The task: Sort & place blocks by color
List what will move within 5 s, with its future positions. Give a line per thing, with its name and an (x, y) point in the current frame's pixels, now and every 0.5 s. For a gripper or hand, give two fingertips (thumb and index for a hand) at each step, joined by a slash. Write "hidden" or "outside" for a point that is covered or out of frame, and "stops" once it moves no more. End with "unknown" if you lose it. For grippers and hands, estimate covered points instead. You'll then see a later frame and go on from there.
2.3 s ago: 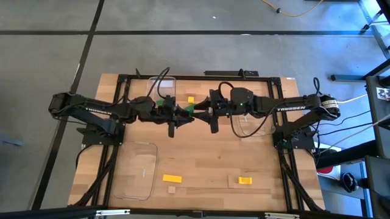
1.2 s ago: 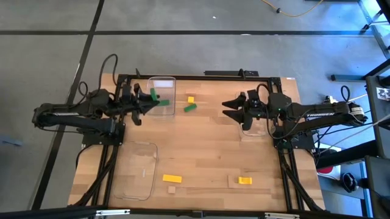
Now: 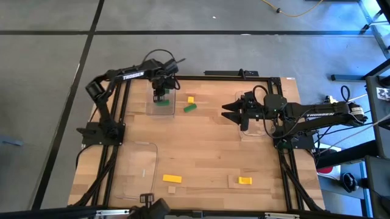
robot's left gripper: (161, 91)/(161, 94) (163, 94)/(163, 97) (162, 94)/(162, 97) (161, 92)/(161, 98) (167, 76)/(169, 82) (177, 85)/(178, 91) (170, 101)/(169, 108) stops
robot's right gripper: (222, 113)/(222, 107) (221, 111)/(223, 105) (221, 111)/(223, 105) (221, 111)/(223, 105) (221, 112)/(223, 105) (221, 112)/(223, 104) (222, 110)/(223, 103) (222, 110)/(223, 102) (222, 110)/(223, 102) (227, 143)/(227, 133) (246, 174)/(247, 164)

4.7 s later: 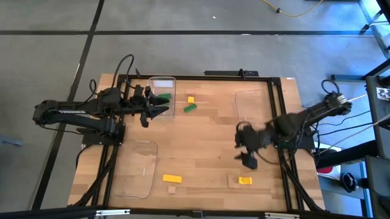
yellow arch block: (245, 180) (245, 180) (245, 180) (245, 180) (244, 168) (217, 144) (207, 131) (204, 122) (201, 117) (198, 117) (196, 117)
robot's left gripper: (170, 101)/(169, 107) (170, 101)/(169, 107) (170, 101)/(169, 107) (169, 101)/(169, 107) (169, 100)/(169, 106) (169, 100)/(169, 107) (169, 100)/(169, 107) (189, 110)/(188, 117) (204, 113)/(204, 124) (204, 115)/(204, 121) (199, 114)/(199, 119)
robot's right gripper: (236, 160)/(236, 149) (246, 179)/(247, 168) (249, 188)/(249, 177) (247, 185)/(248, 176) (252, 173)/(252, 167) (214, 154)/(214, 149) (203, 135)/(203, 131) (200, 124)/(200, 120) (200, 125)/(200, 120) (200, 125)/(200, 120) (203, 128)/(204, 118)

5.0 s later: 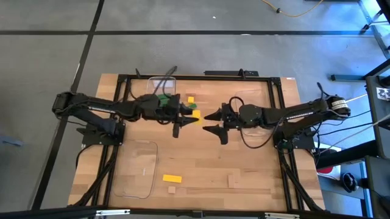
yellow arch block: (196, 117) (176, 113) (164, 111) (161, 117) (157, 132) (152, 147) hidden hidden hidden hidden (138, 164)
robot's left gripper: (199, 114)/(199, 119) (173, 109)/(173, 114) (165, 107)/(165, 111) (165, 108)/(165, 113) (165, 111)/(165, 116) (163, 132)/(162, 137) (140, 163)/(138, 168) (141, 162)/(140, 167) (141, 159)/(139, 168) (153, 155)/(150, 165) (176, 127)/(176, 137)
robot's right gripper: (203, 128)/(204, 118) (218, 125)/(220, 114) stops

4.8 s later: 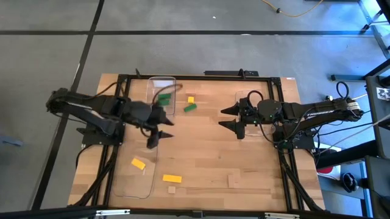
long yellow block: (172, 178) (172, 178) (172, 178) (172, 178) (172, 178) (172, 178) (172, 178) (172, 178) (178, 167) hidden hidden
robot's left gripper: (174, 126)/(173, 137) (178, 137)/(177, 147) (189, 159)/(187, 171) (187, 172)/(185, 183) (183, 176)/(181, 186) (181, 174)/(179, 184) (181, 174)/(179, 184) (180, 175)/(179, 180) (186, 165)/(186, 170) (195, 138)/(196, 143) (187, 129)/(189, 134)

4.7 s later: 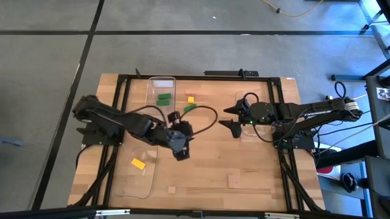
long yellow block: hidden hidden (154, 127) (151, 127) (150, 127) (149, 133) (141, 158) hidden hidden hidden (136, 176)
robot's left gripper: (192, 132)/(194, 137) (183, 128)/(185, 133) (164, 121)/(166, 125) (154, 117)/(156, 121) (152, 116)/(154, 120) (153, 122)/(154, 126) (147, 157)/(148, 161) (144, 173)/(144, 178) stops
robot's right gripper: (219, 122)/(224, 111) (219, 122)/(224, 111) (219, 122)/(224, 112) (219, 122)/(224, 112) (219, 117)/(225, 108) (219, 116)/(224, 106) stops

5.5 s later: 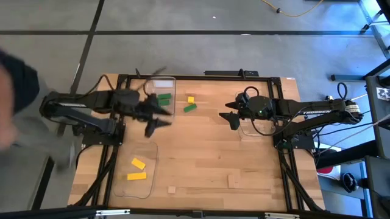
passerby's hand: (5, 148)/(15, 141) (43, 189)/(49, 181) outside outside outside outside outside outside outside outside outside
robot's left gripper: (172, 116)/(172, 124) (177, 105)/(177, 112) (178, 99)/(181, 106) (188, 89)/(194, 93) (191, 97)/(198, 100) (189, 96)/(195, 99) (181, 93)/(188, 96) (190, 91)/(197, 92) (189, 97)/(196, 97) (189, 100)/(196, 101) (189, 101)/(194, 102)

